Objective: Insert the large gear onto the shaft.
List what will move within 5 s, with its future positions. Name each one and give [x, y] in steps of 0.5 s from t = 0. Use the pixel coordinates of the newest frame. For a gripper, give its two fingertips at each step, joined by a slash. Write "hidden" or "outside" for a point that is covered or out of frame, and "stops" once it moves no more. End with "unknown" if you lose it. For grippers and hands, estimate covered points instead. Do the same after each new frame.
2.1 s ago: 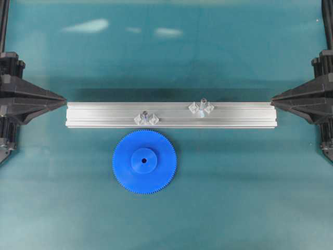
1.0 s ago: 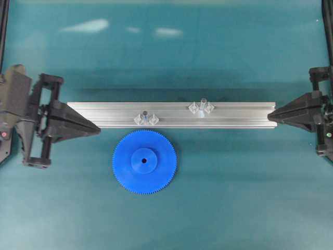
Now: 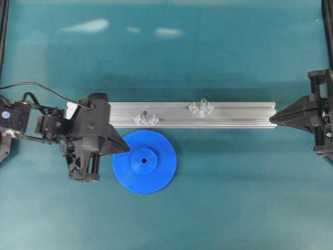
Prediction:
left gripper: [130, 148]/[130, 151] [136, 153]/[136, 155] [142, 155]/[141, 158] [145, 157]/[144, 160] [145, 157]/[145, 161] [146, 154]/[144, 165] [147, 146]/[144, 173] stops

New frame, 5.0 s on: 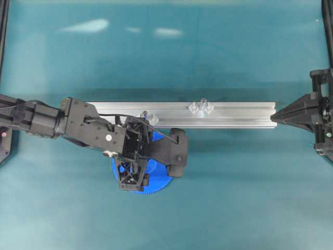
large blue gear: [145, 162] [145, 162] [145, 162] [145, 162] [144, 162] [143, 162] [144, 161] [151, 161] [166, 145] [178, 124] [187, 112]
left gripper: [146, 146]/[143, 176] [146, 146]/[143, 175] [145, 147]/[143, 174] [145, 148]/[143, 174] [145, 148]/[142, 173] [144, 148]/[142, 173] [146, 148]/[143, 173] [153, 147]/[150, 173] [167, 130]/[165, 158] [179, 108]/[177, 137] [187, 97]/[187, 125]

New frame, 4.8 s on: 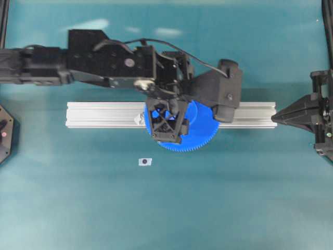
large blue gear: [182, 114] [193, 110] [197, 105] [201, 101] [205, 97] [206, 98] [207, 98] [207, 102] [204, 105] [203, 103] [204, 99]
left gripper: [183, 98]/[182, 127] [193, 95]/[193, 123] [197, 91]/[198, 118] [201, 87]/[202, 114] [204, 83]/[206, 109] [205, 84]/[207, 110] [206, 84]/[208, 110] [207, 88]/[208, 115] [204, 91]/[205, 118] [203, 89]/[204, 115] [203, 85]/[206, 111]

